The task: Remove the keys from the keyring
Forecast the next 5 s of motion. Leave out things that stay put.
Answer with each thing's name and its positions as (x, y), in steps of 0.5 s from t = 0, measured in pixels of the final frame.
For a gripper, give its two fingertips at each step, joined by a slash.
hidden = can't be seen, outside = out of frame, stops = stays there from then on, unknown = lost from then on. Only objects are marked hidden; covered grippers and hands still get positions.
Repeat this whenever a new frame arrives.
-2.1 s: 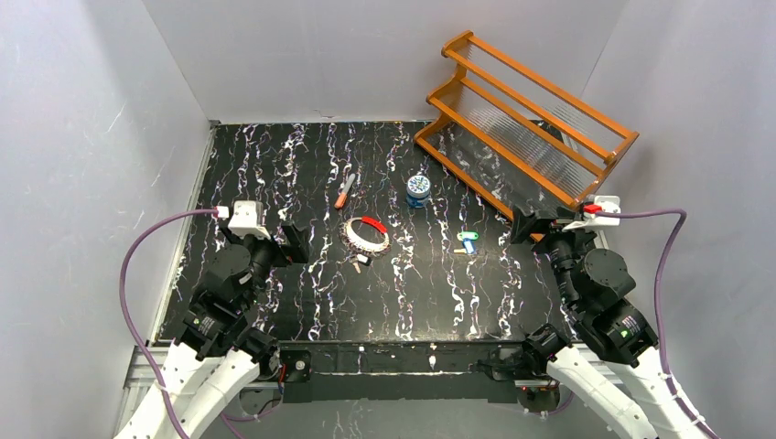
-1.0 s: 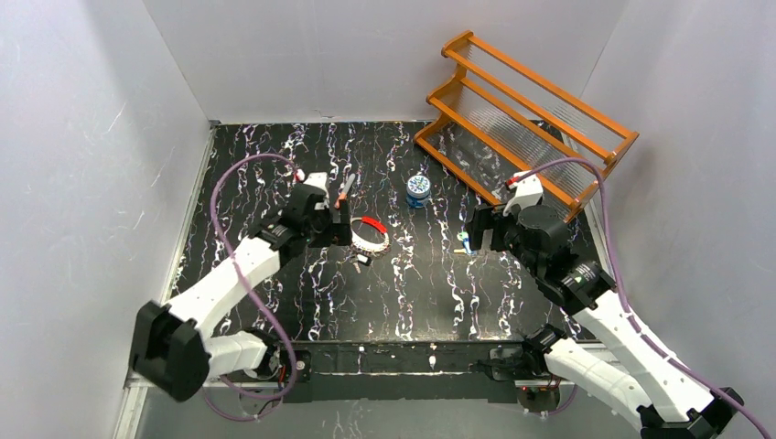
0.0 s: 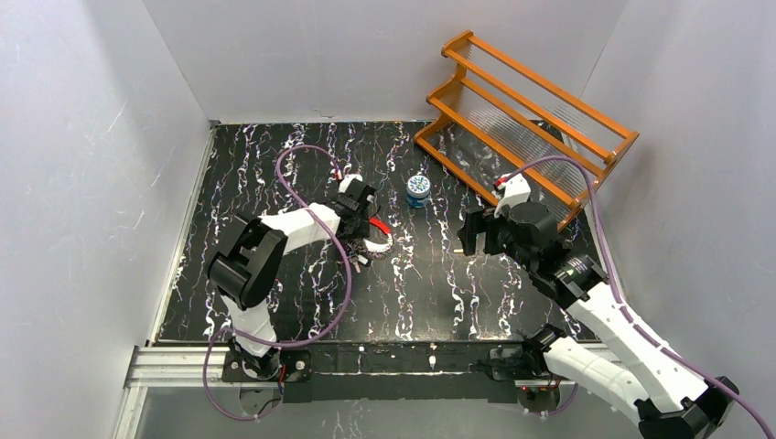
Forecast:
large metal keyring with red grip: (372, 235) (382, 259) (391, 260) (393, 254) (404, 237) (417, 221) (419, 216) (416, 214) (416, 219) (417, 221) (418, 226)
small key with black head: (360, 261) (352, 270) (357, 272) (364, 272) (385, 260) (405, 245) (402, 239) (395, 238) (393, 243) stops
robot's left gripper: (347, 234)/(360, 233) (362, 247)/(370, 247) (372, 249)/(379, 248) (375, 243)/(380, 242) (356, 198)/(387, 200) (362, 185)/(390, 209) (366, 227)/(389, 248) (384, 230)/(401, 257) (397, 237)/(407, 265) (402, 247)/(406, 259) (399, 252)/(400, 253)
robot's right gripper: (459, 231)/(494, 223) (435, 247)/(465, 241) (410, 252)/(431, 253) (403, 250)/(403, 250) (411, 215)/(411, 215) (429, 217)/(429, 217) (431, 213)/(431, 213) (427, 211)/(427, 211) (427, 215)/(427, 215) (427, 218)/(427, 218) (434, 219)/(434, 219)

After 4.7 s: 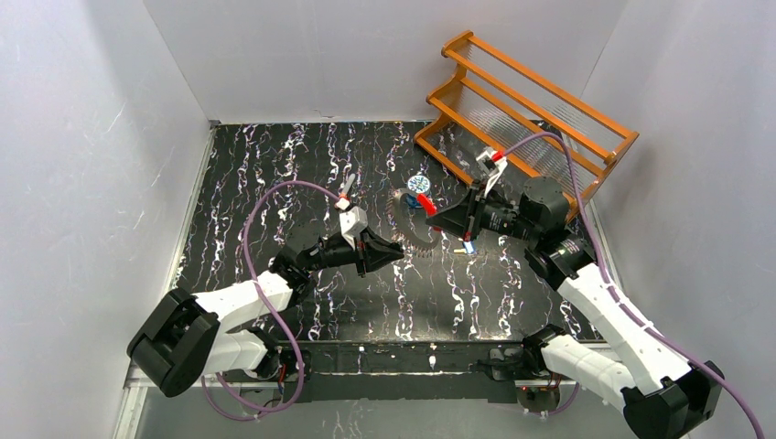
large metal keyring with red grip: (417, 221) (419, 230) (395, 241) (373, 249) (384, 263) (384, 269) (385, 275) (389, 281) (396, 277) (395, 268) (400, 264)
robot's left gripper: (404, 252)/(404, 254) (392, 249)/(394, 251) (377, 244)/(378, 246) (375, 239)/(375, 242) (380, 256)/(379, 259) (381, 260)/(380, 262) (382, 261)/(381, 263) (381, 264)/(380, 267) (384, 242)/(383, 271) (378, 234)/(392, 265) (388, 239)/(400, 258)
robot's right gripper: (428, 217)/(428, 217) (435, 227)/(435, 227) (433, 240)/(447, 231) (415, 247)/(423, 231) (398, 258)/(400, 241) (382, 270)/(384, 258) (380, 270)/(382, 258) (382, 264)/(382, 260) (387, 255)/(387, 255) (392, 242)/(392, 242) (397, 240)/(397, 240)

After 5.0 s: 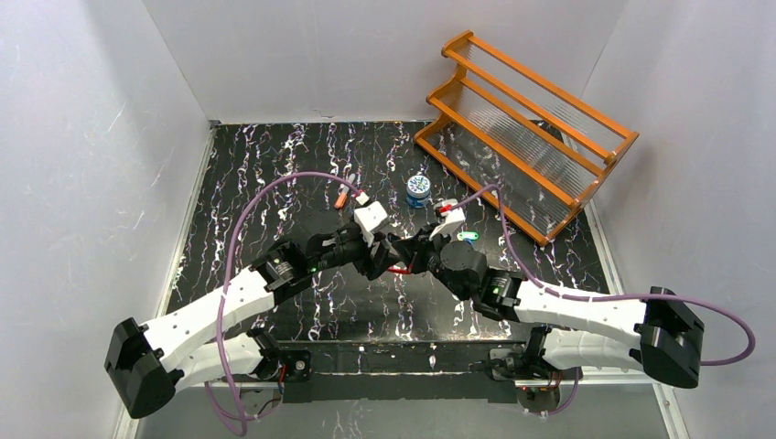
large metal keyring with red grip: (400, 263) (403, 268) (407, 265) (407, 262) (409, 269) stops
robot's left gripper: (387, 238)/(400, 258) (397, 248)/(404, 258) (405, 251)/(407, 254) (404, 251)/(405, 253) (406, 250)/(411, 261) (411, 253)/(413, 257) (412, 256)/(413, 258) (407, 250)/(416, 269) (401, 240)/(413, 255) (405, 241)/(414, 252) (409, 246)/(410, 248)
robot's right gripper: (396, 240)/(396, 240) (401, 241)/(401, 241) (405, 240)/(405, 240) (409, 241)/(410, 241) stops

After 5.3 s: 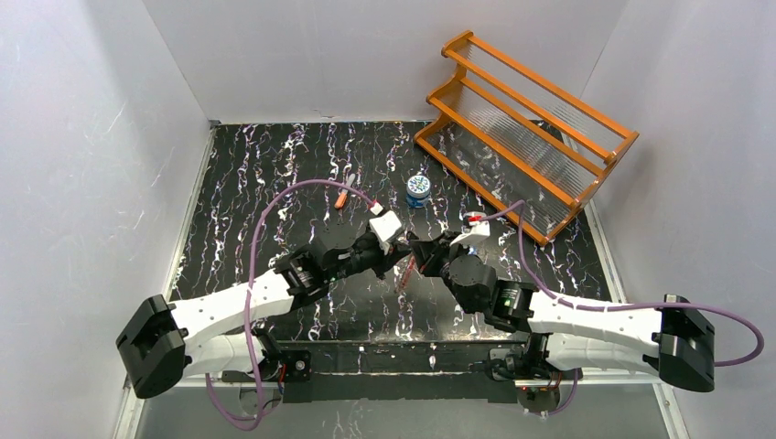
large metal keyring with red grip: (407, 268) (400, 270) (392, 272) (389, 275) (394, 272) (396, 272) (398, 273) (398, 271) (400, 272) (403, 264) (402, 262)
robot's left gripper: (408, 247)/(410, 249) (393, 247)/(394, 249) (387, 259)/(388, 261) (392, 263)/(392, 266) (397, 258)/(397, 261) (399, 259)/(399, 261) (397, 261)/(397, 263) (396, 258)/(397, 260) (381, 227)/(392, 267) (389, 228)/(400, 258) (389, 236)/(399, 254)
robot's right gripper: (413, 240)/(413, 240) (409, 238)/(427, 237) (416, 262)/(432, 246) (408, 279)/(423, 258) (394, 284)/(404, 268) (393, 271)/(397, 265) (405, 267)/(405, 267) (400, 255)/(400, 255) (405, 253)/(405, 253) (408, 252)/(408, 252) (405, 247)/(405, 247)

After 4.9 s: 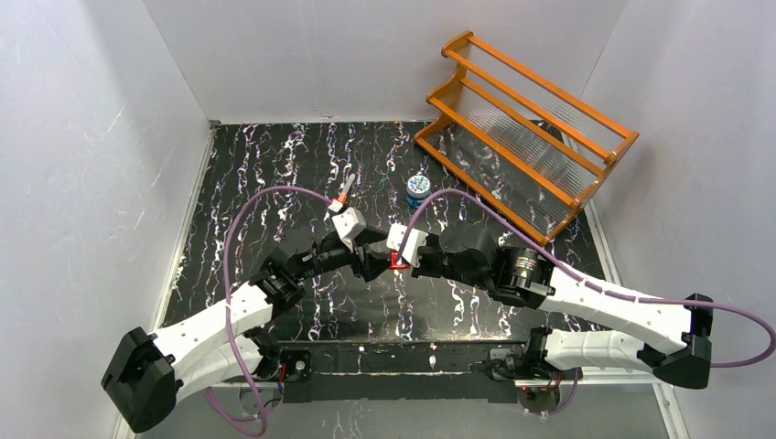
robot's left gripper: (390, 235)/(400, 255) (391, 238)/(400, 257) (398, 240)/(404, 259) (401, 248)/(403, 252) (402, 251)/(403, 253) (399, 248)/(400, 251) stops

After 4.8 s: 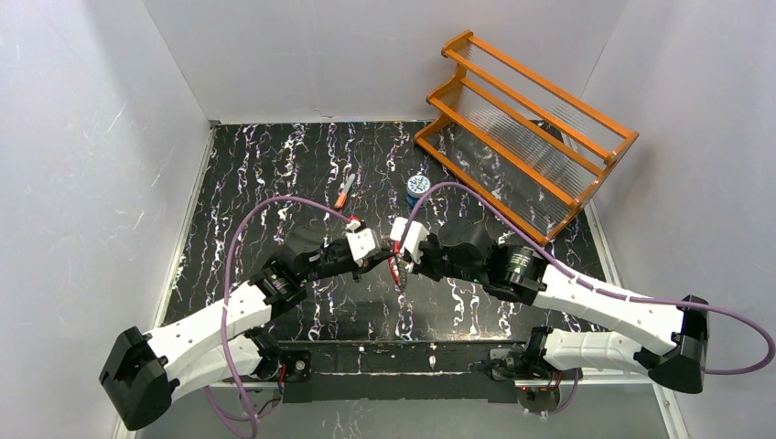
large metal keyring with red grip: (398, 268) (396, 266) (393, 266) (401, 265) (393, 265) (397, 276) (395, 255) (396, 254) (396, 264) (403, 256) (405, 253)
robot's left gripper: (393, 249)/(394, 251) (394, 248)/(395, 251) (398, 250)/(399, 251) (396, 244)/(402, 254) (383, 231)/(397, 257) (368, 223)/(386, 249) (355, 226)/(376, 254) (374, 237)/(388, 264) (384, 242)/(393, 261) (391, 251)/(392, 253) (393, 251)/(393, 253)
robot's right gripper: (405, 256)/(405, 256) (402, 251)/(402, 251) (401, 248)/(401, 248) (405, 246)/(405, 246) (404, 245)/(404, 245) (398, 254)/(398, 254) (402, 247)/(402, 247) (396, 250)/(396, 250) (391, 252)/(391, 252) (389, 252)/(389, 252) (399, 245)/(399, 245)

